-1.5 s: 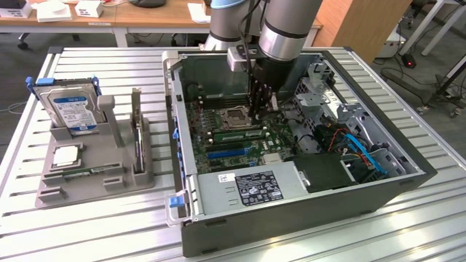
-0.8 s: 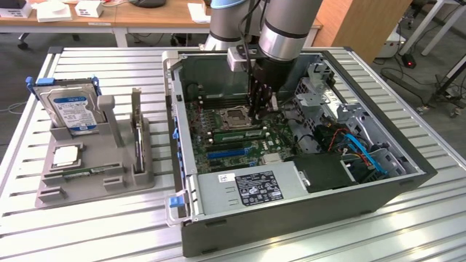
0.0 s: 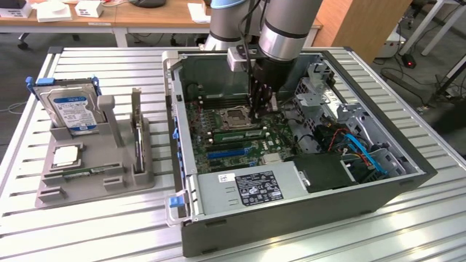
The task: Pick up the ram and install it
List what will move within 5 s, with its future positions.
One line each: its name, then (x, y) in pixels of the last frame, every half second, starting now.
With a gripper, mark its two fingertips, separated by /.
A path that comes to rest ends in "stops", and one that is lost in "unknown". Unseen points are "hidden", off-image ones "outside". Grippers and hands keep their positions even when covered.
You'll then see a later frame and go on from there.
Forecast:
gripper: (252, 116)/(255, 122) (254, 119)/(254, 119) (254, 119)/(254, 119) (254, 119)/(254, 119) (254, 119)/(254, 119) (252, 119)/(252, 119) (251, 119)/(251, 119) (247, 120)/(247, 120) (241, 120)/(241, 120) (237, 121)/(237, 121) (234, 121)/(234, 121)

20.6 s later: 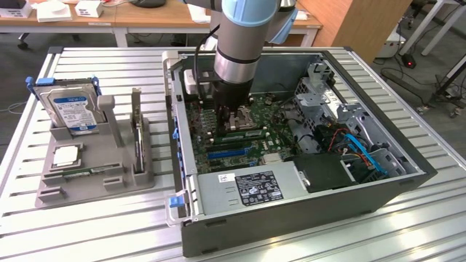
gripper: (220, 135)/(220, 135) (220, 135)/(220, 135) (220, 135)/(220, 135) (220, 135)/(220, 135) (220, 134)/(220, 134) (221, 132)/(221, 132) (221, 130)/(221, 130) (221, 130)/(221, 130) (224, 130)/(224, 130) (229, 129)/(229, 129) (234, 129)/(234, 129)

